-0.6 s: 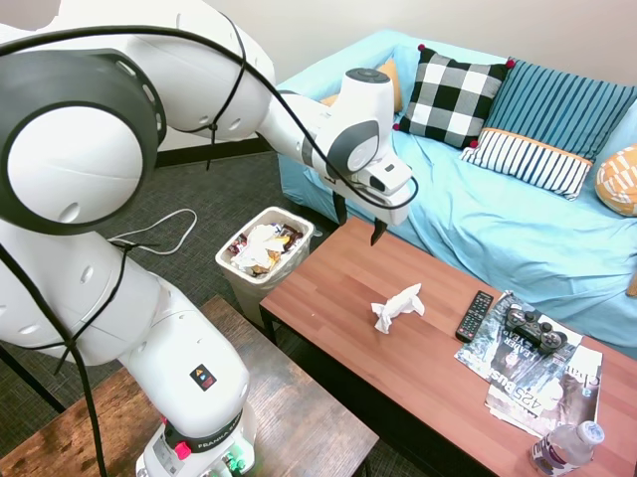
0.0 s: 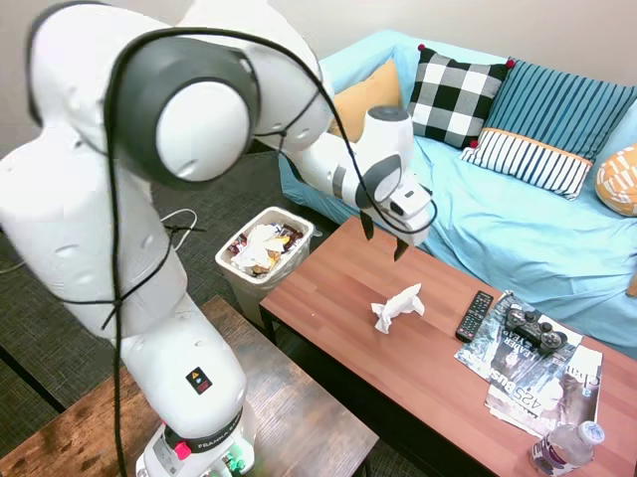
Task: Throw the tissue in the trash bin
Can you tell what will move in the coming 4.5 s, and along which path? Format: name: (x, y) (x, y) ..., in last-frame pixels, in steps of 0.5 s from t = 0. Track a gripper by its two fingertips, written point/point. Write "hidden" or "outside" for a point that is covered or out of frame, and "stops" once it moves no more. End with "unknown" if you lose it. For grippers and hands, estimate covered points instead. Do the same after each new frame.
crumpled white tissue: (397, 306) (397, 306) (397, 306) (397, 307) (399, 311) (401, 316) (388, 298) (338, 249) (285, 228) (267, 229)
robot gripper: (369, 240)/(395, 260) (378, 260)/(401, 281) (386, 280)/(407, 301) (394, 296)/(412, 317) (399, 299)/(410, 314) (404, 302)/(408, 308) (391, 281)/(394, 284) (336, 234)/(339, 237) (283, 215)/(286, 217) (266, 216)/(269, 219)

